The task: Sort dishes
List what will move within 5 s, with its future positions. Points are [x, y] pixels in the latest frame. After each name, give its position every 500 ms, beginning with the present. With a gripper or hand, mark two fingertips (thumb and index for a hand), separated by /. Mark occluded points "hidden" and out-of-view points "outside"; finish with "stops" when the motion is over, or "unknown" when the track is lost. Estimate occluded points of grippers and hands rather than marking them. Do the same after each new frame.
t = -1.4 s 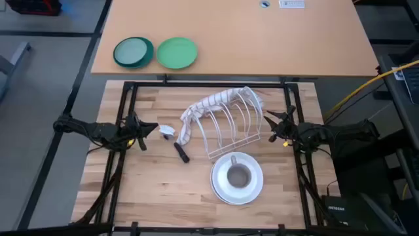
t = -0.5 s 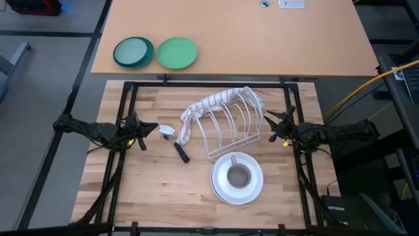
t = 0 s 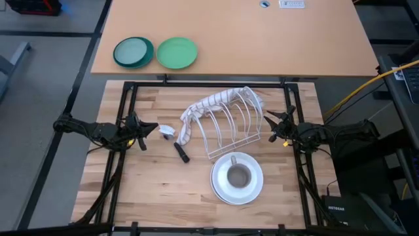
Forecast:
robot's left gripper: [158, 124]/[158, 124] [158, 124]/[158, 124] [158, 124]/[158, 124] [158, 124]/[158, 124] [158, 123]/[158, 123] [160, 119]/[160, 119] [190, 117]/[190, 117] [218, 122]/[219, 123] [230, 130]/[232, 137] [228, 148]/[229, 155] [236, 153]/[236, 161]

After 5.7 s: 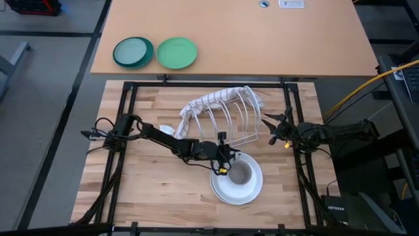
gray mug: [239, 171] [244, 169] [231, 144] [200, 121] [168, 98] [160, 102] [160, 106] [161, 106] [163, 106] [165, 107] [167, 108]
robot's left gripper: [241, 152]/[241, 153] [246, 150]/[246, 151] [228, 122]/[228, 123] [186, 94]/[187, 95] [149, 90]/[151, 91] [143, 101]/[144, 101] [144, 103]/[145, 103] [144, 105]/[148, 105] [151, 116]/[156, 116] [154, 117]/[158, 118] [158, 113]/[161, 115]

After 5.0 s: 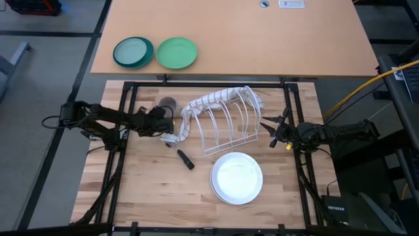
robot's left gripper: [158, 113]/[161, 115] [164, 109]/[167, 112] [169, 106]/[174, 111] [181, 122]/[185, 128] [201, 142]/[203, 150] [210, 164]/[209, 172] stops
robot's right gripper: [260, 123]/[262, 118] [260, 123]/[262, 118] [260, 125]/[261, 120] [257, 138]/[258, 134] [259, 154]/[260, 151] [257, 158]/[257, 155] [253, 160]/[253, 157] [252, 159]/[253, 157] [249, 163]/[250, 160] [245, 164]/[246, 161] [244, 160]/[244, 160]

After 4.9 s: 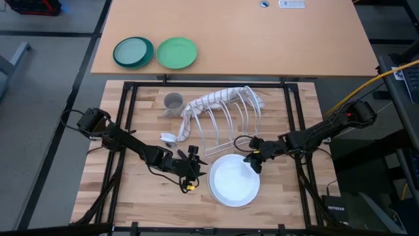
white plate: [234, 180] [234, 179] [232, 178] [230, 175] [228, 172] [227, 170] [228, 168] [230, 168] [234, 168] [242, 146] [251, 118]
robot's left gripper: [208, 165]/[206, 172] [208, 165]/[206, 172] [208, 163]/[207, 171] [209, 161]/[210, 169] [209, 157]/[212, 164] [210, 155]/[212, 160] [212, 156]/[212, 158] [216, 158]/[216, 158] [221, 153]/[221, 153] [227, 133]/[227, 133] [237, 104]/[237, 104]
robot's right gripper: [244, 160]/[244, 160] [243, 158]/[243, 158] [239, 155]/[239, 155] [236, 151]/[236, 151] [234, 150]/[234, 150] [231, 149]/[231, 149] [231, 148]/[231, 146] [236, 145]/[236, 142] [242, 139]/[242, 137] [258, 125]/[257, 122] [283, 109]/[283, 106]

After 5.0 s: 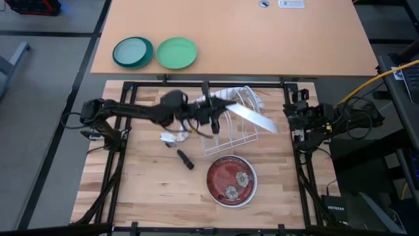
white plate: [251, 118] [240, 101] [242, 103] [243, 105] [242, 108] [242, 109] stops
black handle: hidden hidden hidden [212, 216] [212, 216] [214, 218] [214, 220] [215, 221] [216, 222] stops
human hand: outside outside outside [211, 222]/[217, 229] [212, 221]/[218, 228] [214, 223]/[220, 230] [214, 226]/[221, 232] [215, 227]/[221, 233] [216, 228]/[222, 234] stops
robot's left gripper: [237, 104]/[237, 104] [228, 84]/[228, 85] [233, 86]/[233, 86] [235, 92]/[235, 92] [235, 97]/[235, 97] [237, 100]/[237, 101] [238, 102]/[237, 103] [238, 102]/[238, 102] [239, 103]/[238, 104] stops
robot's right gripper: [283, 109]/[283, 106] [276, 111]/[276, 108] [262, 106]/[264, 103] [258, 106]/[260, 104] [253, 110]/[255, 107] stops

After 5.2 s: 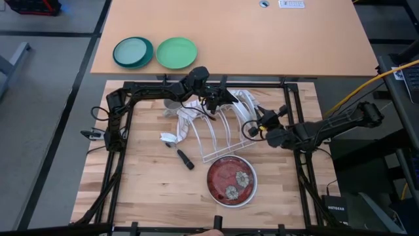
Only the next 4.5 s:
white wire dish rack: [223, 127] [225, 128] [226, 128] [227, 128] [228, 128] [229, 128] [229, 128] [228, 130] [227, 133] [227, 135]
robot's left gripper: [239, 105]/[239, 105] [240, 104]/[240, 104] [241, 101]/[241, 101] [241, 101]/[241, 101] [241, 99]/[241, 99] [242, 98]/[242, 98] [242, 98]/[242, 98] stops
robot's right gripper: [254, 108]/[256, 107] [246, 109]/[248, 107] [243, 112]/[244, 110] [241, 114]/[242, 111] [240, 114]/[245, 107] [244, 109]/[248, 105] [247, 105]/[248, 104] stops

